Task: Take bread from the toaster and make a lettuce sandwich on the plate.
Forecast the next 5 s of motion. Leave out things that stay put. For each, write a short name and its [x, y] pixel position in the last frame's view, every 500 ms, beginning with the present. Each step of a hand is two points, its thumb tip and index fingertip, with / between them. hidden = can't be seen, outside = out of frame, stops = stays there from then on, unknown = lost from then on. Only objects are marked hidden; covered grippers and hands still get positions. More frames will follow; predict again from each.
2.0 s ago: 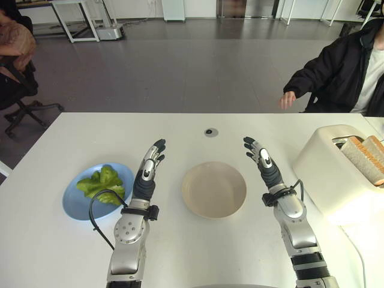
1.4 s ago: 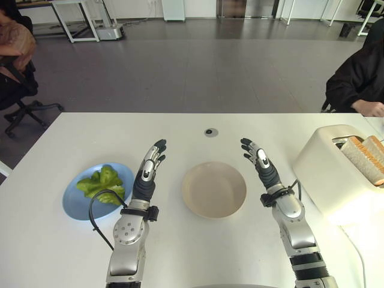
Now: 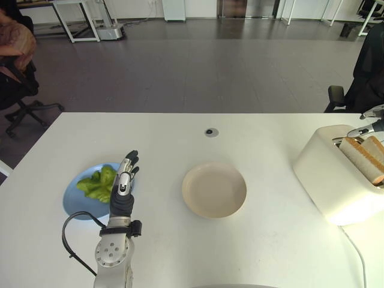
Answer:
slice of white bread: [373, 157] [373, 157] [374, 156] [373, 144] [290, 84] [223, 199] [220, 201] [215, 197] [213, 199] [211, 201] [209, 202]
beige plate: [214, 190] [214, 190] [214, 190] [214, 190] [214, 190] [212, 194] [209, 201] stops
left robot hand: [125, 174]/[135, 151] [127, 170]/[137, 147] [128, 169]/[139, 146] [128, 170]/[137, 148] [130, 169]/[140, 148] [133, 163]/[143, 142] [135, 163]/[145, 143] [137, 163]/[148, 143] [138, 159]/[134, 132] [139, 155]/[121, 122] [129, 158]/[101, 121]
right robot hand: [348, 134]/[361, 117] [364, 142]/[376, 125] [372, 156]/[377, 137] [374, 139]/[371, 118] [287, 67]/[276, 45] [215, 185]/[205, 175] [211, 188]/[199, 179] [206, 183]/[193, 174] [209, 161]/[190, 153] [211, 138]/[187, 131] [214, 120]/[186, 113]

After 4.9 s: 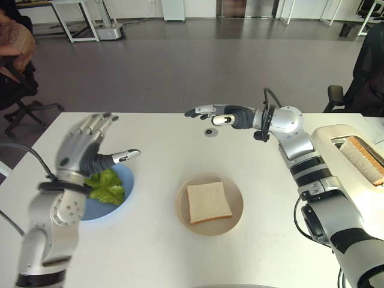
green lettuce leaf: [103, 185] [103, 185] [105, 187] [110, 188] [114, 185] [113, 180] [116, 179] [117, 177] [119, 175] [121, 176] [119, 185]
left robot hand: [140, 152]/[110, 113] [83, 181]/[66, 151] [104, 193]/[89, 166] [113, 195]/[106, 177] [115, 173]/[118, 156] [127, 162]/[133, 134] [129, 186]/[121, 159] [123, 191]/[118, 168] [120, 186]/[122, 168] [119, 180]/[128, 164] [118, 173]/[129, 148]
right robot hand: [212, 121]/[185, 114] [220, 117]/[188, 111] [220, 119]/[190, 112] [219, 122]/[190, 115] [218, 124]/[191, 117] [218, 124]/[192, 117] [218, 124]/[192, 117] [216, 125]/[190, 118] stops

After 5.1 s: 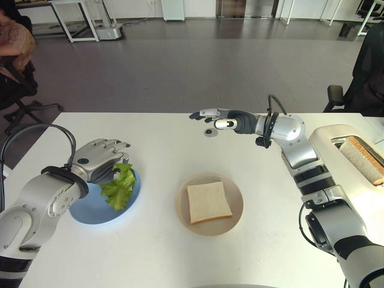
green lettuce leaf: [119, 187] [119, 186] [118, 185] [126, 181] [124, 174] [117, 180] [116, 182] [118, 181] [153, 182] [187, 183] [216, 185]
blue plate: [105, 194] [105, 194] [105, 194] [106, 194] [108, 196] [108, 196] [108, 196] [108, 196] [110, 197] [111, 198] [113, 199]
left robot hand: [118, 172]/[130, 145] [124, 190]/[120, 164] [124, 200]/[107, 176] [123, 190]/[127, 177] [117, 179]/[125, 163] [115, 174]/[123, 150] [115, 180]/[119, 156] [117, 193]/[115, 173] [150, 191]/[152, 170] [183, 190]/[189, 167] [210, 190]/[220, 167]
right robot hand: [215, 124]/[190, 117] [214, 125]/[189, 117] [214, 126]/[188, 119] [213, 126]/[187, 119] [213, 125]/[187, 118] [213, 125]/[187, 118] [214, 125]/[188, 118] [214, 126]/[188, 119] [215, 123]/[191, 116] [217, 119]/[194, 112] [218, 116]/[197, 110]

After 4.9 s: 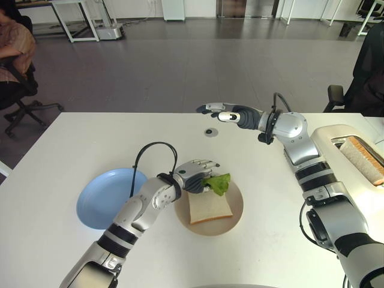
slice of white bread: [362, 163] [362, 163] [362, 163] [362, 163] [362, 163] [362, 163] [362, 163] [362, 163] [362, 163] [354, 139] [345, 109]
green lettuce leaf: [215, 184] [219, 192] [220, 194] [220, 194] [214, 196] stops
left robot hand: [210, 188]/[219, 165] [212, 196]/[223, 175] [214, 197]/[224, 174] [227, 209]/[225, 183] [221, 175]/[222, 151] [190, 167]/[186, 141] [152, 164]/[141, 137] [145, 165]/[131, 138] [144, 168]/[130, 140] [143, 168]/[129, 142] [141, 169]/[127, 142]
right robot hand: [218, 116]/[197, 110] [218, 116]/[197, 110] [218, 117]/[196, 110] [217, 118]/[195, 110] [217, 118]/[194, 111] [264, 123]/[255, 111] [323, 130]/[330, 112] [340, 145]/[350, 128] [345, 151]/[352, 132] [345, 124]/[347, 106] [343, 89]/[341, 74]

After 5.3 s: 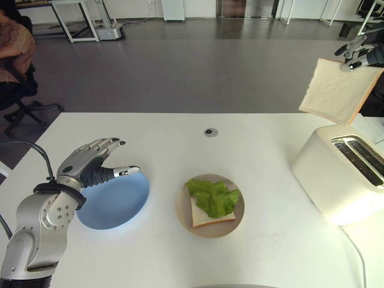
slice of white bread: [211, 206] [211, 206] [211, 208] [211, 210] [212, 211] [212, 212] [212, 211] [208, 209] [203, 205] [203, 198] [200, 178]
slice of white bread: [340, 91] [247, 142] [233, 166] [218, 190] [212, 203] [211, 206] [212, 205] [207, 201] [200, 197] [201, 191] [197, 171]
green lettuce leaf: [213, 197] [213, 197] [213, 199] [213, 200] [213, 202] [213, 203] [214, 202] [209, 199] [203, 195] [204, 189] [199, 169]
beige plate: [211, 206] [211, 206] [210, 208] [210, 209] [210, 211] [211, 211] [212, 211] [207, 208] [201, 204] [202, 197] [198, 176]
left robot hand: [140, 169]/[125, 143] [144, 167]/[130, 140] [156, 170]/[145, 141] [168, 173]/[159, 143] [196, 204]/[196, 174] [219, 232]/[227, 205] [220, 230]/[228, 203] [209, 250]/[215, 232] [193, 275]/[199, 268] [188, 248]/[193, 244] [191, 217]/[195, 214]
right robot hand: [343, 68]/[337, 54] [247, 119]/[232, 110] [231, 145]/[218, 138] [216, 171]/[204, 165] [212, 184]/[197, 174] [213, 152]/[194, 139] [212, 68]/[188, 58] [222, 142]/[205, 134] [234, 255]/[227, 251] [217, 244]/[212, 240] [207, 209]/[203, 205]

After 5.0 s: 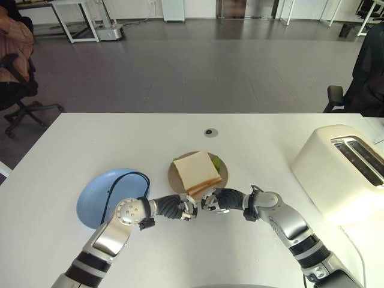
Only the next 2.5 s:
slice of white bread: [200, 178] [202, 163] [199, 149] stops
slice of white bread: [197, 171] [201, 157] [197, 145] stops
green lettuce leaf: [199, 169] [202, 155] [198, 143] stops
beige plate: [198, 176] [202, 162] [199, 149] stops
left robot hand: [191, 217]/[195, 214] [191, 195]/[195, 191] [195, 180]/[200, 176] [189, 168]/[194, 159] [158, 157]/[171, 140] [140, 151]/[157, 128]
right robot hand: [207, 209]/[203, 205] [207, 191]/[202, 187] [206, 172]/[202, 168] [212, 166]/[204, 162] [238, 148]/[220, 141] [253, 137]/[229, 128]

